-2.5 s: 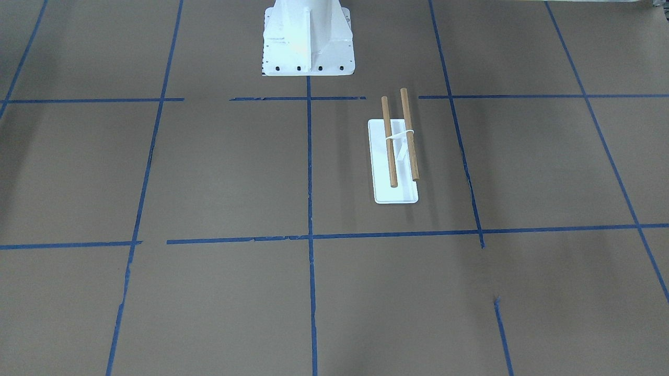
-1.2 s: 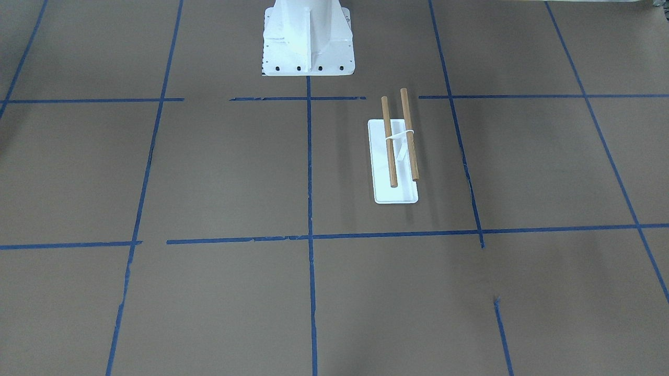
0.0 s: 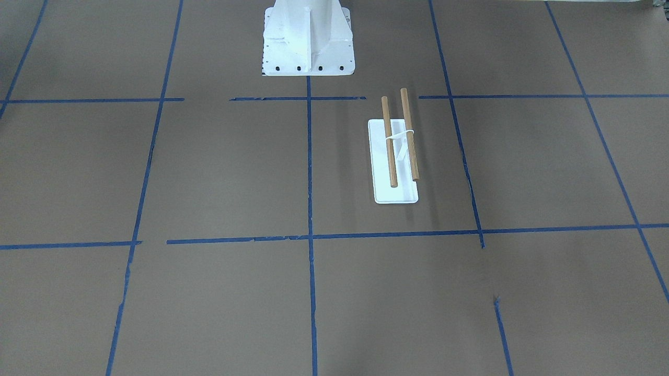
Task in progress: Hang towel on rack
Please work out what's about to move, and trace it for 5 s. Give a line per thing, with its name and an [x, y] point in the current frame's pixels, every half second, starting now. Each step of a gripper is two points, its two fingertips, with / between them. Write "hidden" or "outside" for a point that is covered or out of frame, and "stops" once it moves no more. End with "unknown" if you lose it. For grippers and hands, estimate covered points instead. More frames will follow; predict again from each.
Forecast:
purple towel: hidden hidden hidden hidden [219, 217] [252, 192] [291, 163] [297, 149] [301, 135] [301, 131] [304, 138]
robot's left gripper: outside outside outside/[651, 174] [639, 223]/[599, 211] [529, 226]/[492, 213] [420, 192]/[388, 180] [370, 172]/[340, 158] [356, 168]/[325, 153] [347, 166]/[315, 150] [332, 165]/[317, 157] [324, 160]/[323, 159]
robot's right gripper: outside outside outside [36, 224]/[32, 226] [191, 201]/[188, 204] [258, 169]/[255, 171] [278, 141]/[275, 143] [286, 127]/[283, 130] [291, 115]/[288, 118] stops

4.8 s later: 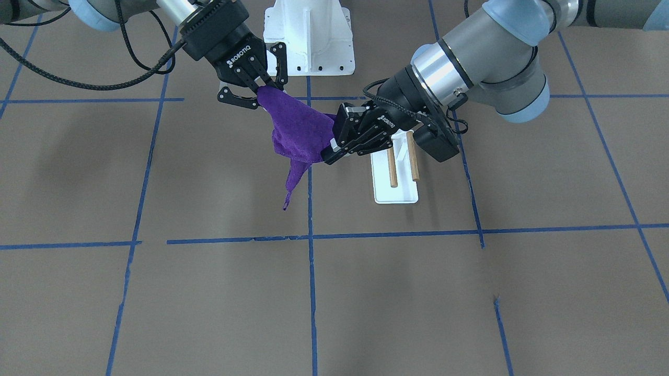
purple towel: [300, 129] [311, 155] [323, 181] [327, 160] [319, 122] [321, 96] [352, 107] [383, 118] [399, 129] [407, 139] [395, 140]
robot's left gripper: [324, 160]/[323, 160] [323, 158]/[322, 158] [320, 150]/[319, 149] [313, 113]/[311, 113] [300, 67]/[299, 66] [324, 60]/[323, 59] [366, 54]/[365, 54] [423, 79]/[422, 79] [469, 120]/[468, 120] [491, 150]/[489, 151] [503, 141]/[476, 151]
robot's right gripper: [290, 115]/[287, 118] [295, 110]/[278, 124] [286, 93]/[243, 124] [178, 121]/[126, 143] [75, 140]/[15, 154] outside outside outside outside outside outside

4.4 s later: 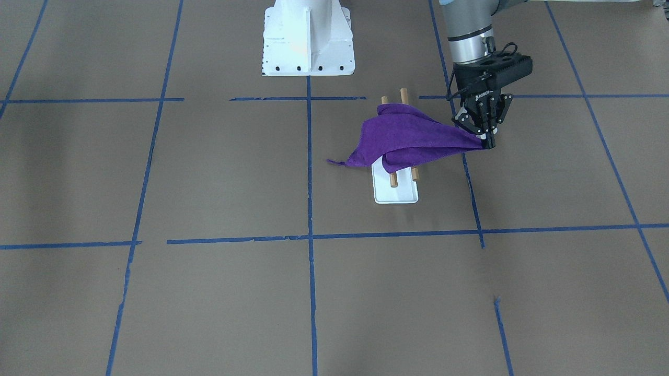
purple towel: [409, 139] [397, 140] [389, 141] stops
robot's left gripper: [489, 147]/[488, 148] [501, 144]/[479, 153] [523, 134]/[481, 144] [594, 146]/[542, 147] outside/[646, 152] outside outside outside outside stops

